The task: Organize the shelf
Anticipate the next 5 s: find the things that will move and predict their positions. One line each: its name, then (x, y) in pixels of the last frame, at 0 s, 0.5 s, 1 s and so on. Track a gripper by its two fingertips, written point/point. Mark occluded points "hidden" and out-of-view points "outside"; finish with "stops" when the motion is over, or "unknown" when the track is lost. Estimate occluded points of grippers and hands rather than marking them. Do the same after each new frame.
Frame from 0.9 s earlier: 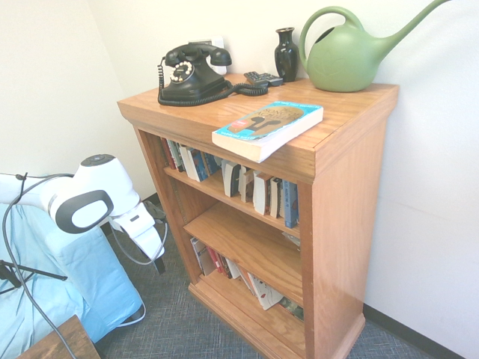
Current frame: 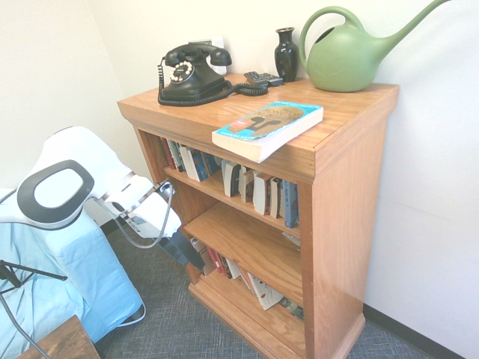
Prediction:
blue and gold paperback book: (268, 129) (268, 129) (268, 129) (268, 129) (268, 129) (268, 129) (269, 128) (266, 131) (240, 157) (208, 188) (177, 220)
gripper: (203, 260)/(189, 259) (210, 189)/(202, 215) (231, 135)/(226, 171) (250, 126)/(245, 162) (257, 119)/(252, 154) (257, 118)/(253, 148) (255, 127)/(253, 139) (252, 131)/(251, 136) (210, 171)/(211, 175) (167, 231)/(168, 233) (160, 227)/(160, 228)

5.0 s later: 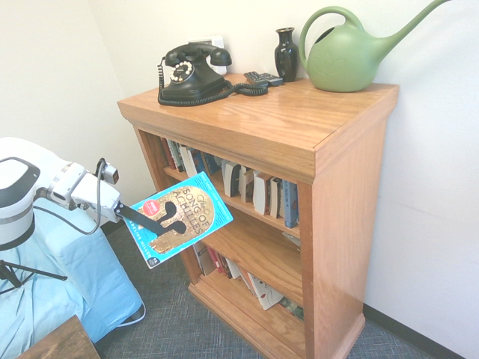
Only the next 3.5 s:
blue and gold paperback book: (177, 220) (172, 205) (171, 191) (176, 180) (183, 176) (190, 171) (196, 166) (200, 163)
gripper: (160, 227)/(160, 228) (158, 214)/(157, 215) (156, 197)/(155, 198) (167, 187)/(165, 188) (174, 191)/(171, 191) (184, 179)/(182, 179) (189, 174)/(186, 174) (196, 167)/(194, 167)

